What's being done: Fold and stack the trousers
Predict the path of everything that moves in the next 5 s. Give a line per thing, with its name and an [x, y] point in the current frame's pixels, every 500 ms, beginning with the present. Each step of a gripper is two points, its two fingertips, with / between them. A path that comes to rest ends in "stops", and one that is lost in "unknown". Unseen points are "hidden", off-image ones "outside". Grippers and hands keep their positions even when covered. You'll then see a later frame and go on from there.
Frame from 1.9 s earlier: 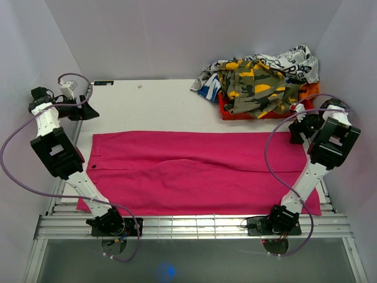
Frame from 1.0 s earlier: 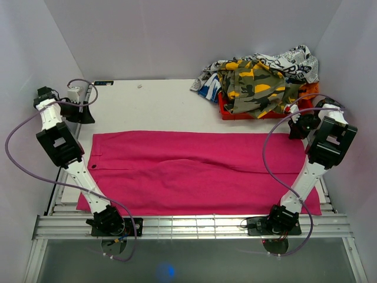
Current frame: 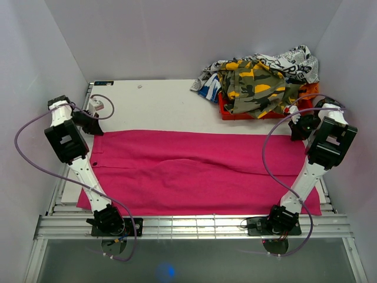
pink trousers: [199, 175] [196, 164] [193, 154] [195, 170] [194, 173] [192, 174] [192, 174] [196, 172] stops
robot's left gripper: [104, 133]/[104, 133] [99, 118]/[99, 118] [89, 100]/[89, 100] [77, 153]/[77, 153] [84, 167]/[84, 167] [75, 150]/[75, 150] [78, 166]/[78, 166] [81, 163]/[88, 167] [72, 142]/[83, 149] [95, 152]/[105, 158] [99, 161]/[109, 165]
robot's right gripper: [292, 139]/[292, 139] [298, 124]/[298, 124] [304, 116]/[304, 115] [291, 181]/[291, 181] [295, 185]/[295, 185] [306, 180]/[306, 180] [288, 210]/[288, 210] [304, 191]/[306, 187] [328, 168]/[336, 151] [305, 177]/[313, 167] [303, 180]/[309, 174]

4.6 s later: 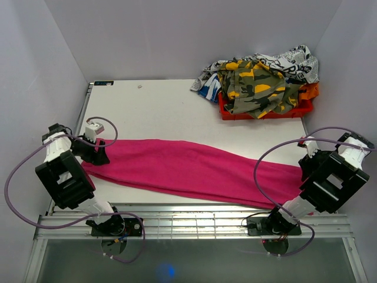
robot's left gripper: [99, 155]/[109, 161] [99, 162]/[109, 166] [97, 166]/[107, 170] [97, 166]/[107, 169] [98, 157]/[109, 163] [100, 158]/[111, 163] [107, 160]/[116, 164] [112, 144]/[121, 148] [94, 156]/[106, 156] [83, 173]/[96, 167] [80, 179]/[92, 171]
robot's right gripper: [302, 180]/[311, 171] [303, 180]/[309, 175] [309, 172]/[309, 172] [307, 167]/[308, 166] [309, 165]/[315, 158] [294, 206]/[295, 204] [313, 176]/[318, 171] [256, 154]/[260, 144] [243, 185]/[244, 176] stops

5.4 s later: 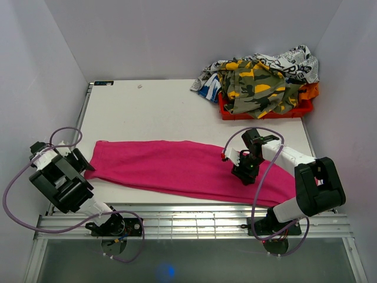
robot's left gripper: [84, 178]/[94, 169] [93, 168]/[93, 167] [92, 151]/[92, 151] [96, 164]/[96, 164] [69, 141]/[84, 147] [144, 152]/[147, 156] [148, 175]/[149, 179] [145, 154]/[151, 165] [136, 127]/[147, 132] [144, 139]/[153, 143] [158, 142]/[164, 147]
robot's right gripper: [245, 184]/[247, 175] [247, 183]/[248, 174] [247, 182]/[249, 174] [249, 182]/[250, 174] [248, 179]/[250, 165] [221, 144]/[226, 135] [200, 134]/[203, 128] [184, 147]/[186, 141] [179, 159]/[179, 159] [178, 169]/[178, 169] [178, 170]/[178, 170]

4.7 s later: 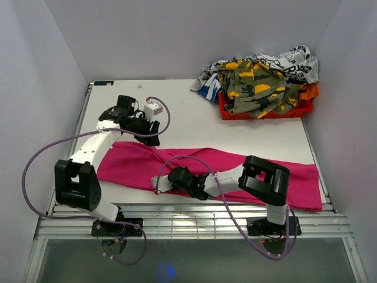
robot's left gripper: [153, 139]/[159, 144] [163, 145]/[169, 151] [171, 151]/[176, 157] [172, 154]/[176, 160] [172, 156]/[172, 156] [171, 136]/[171, 136] [168, 127]/[173, 132] [165, 115]/[169, 119] [148, 114]/[154, 116] [154, 148]/[157, 149] [168, 140]/[176, 143]
robot's right gripper: [178, 169]/[178, 169] [178, 171]/[178, 171] [179, 171]/[179, 171] [179, 172]/[179, 172] [178, 172]/[178, 172] [176, 173]/[174, 162] [176, 173]/[174, 162] [176, 173]/[174, 162] [181, 173]/[181, 160] [214, 167]/[218, 158] [218, 172]/[222, 165]

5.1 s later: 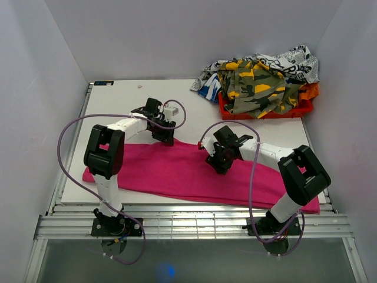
pink trousers: [200, 174] [200, 170] [201, 169] [201, 166] [195, 151] stops
robot's left gripper: [167, 142]/[173, 144] [170, 131]/[173, 132] [129, 129]/[137, 130] [123, 156]/[128, 155] [110, 154]/[117, 153] [100, 144]/[110, 144] [98, 148]/[108, 148] [76, 160]/[88, 157] [80, 167]/[90, 163] [87, 167]/[87, 167] [87, 167]/[87, 167]
robot's right gripper: [218, 172]/[222, 165] [218, 169]/[222, 161] [245, 169]/[252, 160] [265, 181]/[272, 175] [260, 156]/[269, 149] [295, 163]/[305, 163] [298, 169]/[303, 170] [301, 171]/[304, 171] [302, 173]/[304, 173] [305, 173]/[305, 173] [304, 175]/[313, 175]

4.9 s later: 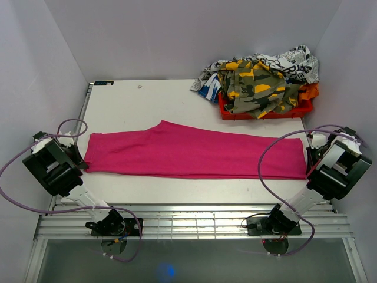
pink trousers: [196, 152] [196, 152] [196, 152] [197, 153] [181, 152] [172, 153] [168, 153] [165, 153] [164, 153] stops
robot's left gripper: [87, 167]/[87, 167] [87, 167]/[87, 167] [87, 167]/[87, 167] [87, 163]/[87, 163] [91, 165]/[91, 165] [94, 169]/[94, 169] [96, 172]/[96, 172] stops
robot's right gripper: [308, 174]/[308, 174] [301, 175]/[314, 176] [303, 174]/[303, 174] [310, 161]/[310, 161] [259, 147]/[259, 147] [214, 151]/[214, 151] [188, 154]/[188, 153] [177, 156]/[177, 156] [170, 156]/[170, 156] [167, 160]/[167, 160] [165, 161]/[165, 161]

